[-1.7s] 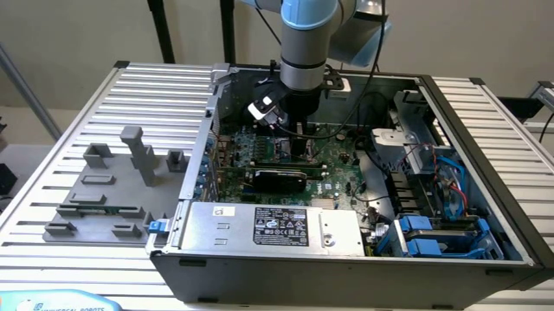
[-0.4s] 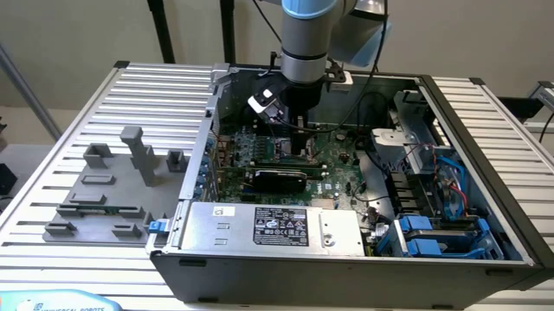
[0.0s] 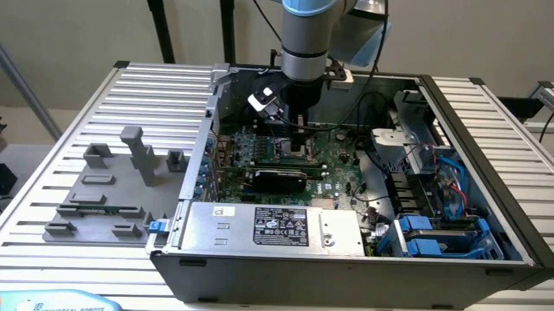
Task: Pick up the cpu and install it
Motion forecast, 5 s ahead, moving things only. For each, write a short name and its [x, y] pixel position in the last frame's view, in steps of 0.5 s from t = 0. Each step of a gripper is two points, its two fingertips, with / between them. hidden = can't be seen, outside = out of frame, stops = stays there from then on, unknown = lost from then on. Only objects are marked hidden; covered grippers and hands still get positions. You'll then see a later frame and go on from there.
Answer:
gripper: [295, 152]/[293, 140] [294, 149]/[294, 144] [294, 146]/[294, 146] [294, 146]/[294, 146] [294, 146]/[294, 146] [294, 146]/[294, 146] [296, 144]/[296, 144] [300, 137]/[300, 137] [309, 131]/[309, 131] [320, 128]/[320, 127] [330, 128]/[330, 128]

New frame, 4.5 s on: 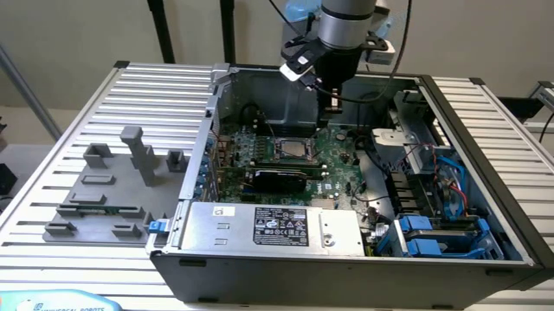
metal CPU retention frame: [318, 139] [318, 139] [318, 139] [318, 139] [318, 139] [316, 138] [314, 137] [310, 137] [305, 139] [295, 146] [293, 148]
gripper: [320, 128]/[320, 127] [330, 128]/[330, 128] [340, 130]/[340, 130] [341, 134]/[341, 133] [339, 137]/[339, 136] [333, 137]/[333, 137] [327, 137]/[327, 137] [320, 137]/[320, 137] [313, 138]/[313, 138] [304, 139]/[304, 138] [295, 139]/[295, 139]

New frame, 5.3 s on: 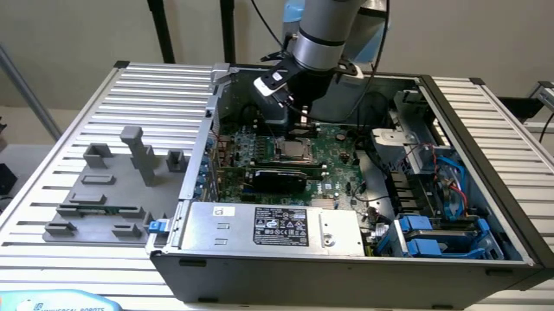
thin metal socket lever: [270, 129] [271, 130] [271, 132] [272, 136] [274, 140] [274, 145] [274, 148] stops
gripper: [290, 140]/[290, 140] [280, 141]/[280, 140] [275, 141]/[275, 141] [275, 142]/[275, 142] [278, 146]/[278, 146] [278, 149]/[278, 149] [277, 151]/[277, 151] [276, 152]/[276, 152] [275, 153]/[275, 153] [276, 151]/[276, 151] [272, 147]/[272, 147]

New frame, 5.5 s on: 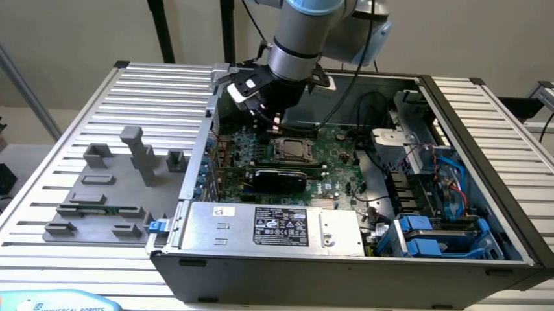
gripper: [263, 144]/[263, 144] [255, 139]/[255, 139] [252, 137]/[252, 137] [252, 137]/[252, 136] [253, 136]/[253, 136] [254, 135]/[254, 135] [255, 134]/[255, 134] [255, 134]/[255, 133] [254, 132]/[254, 132] stops

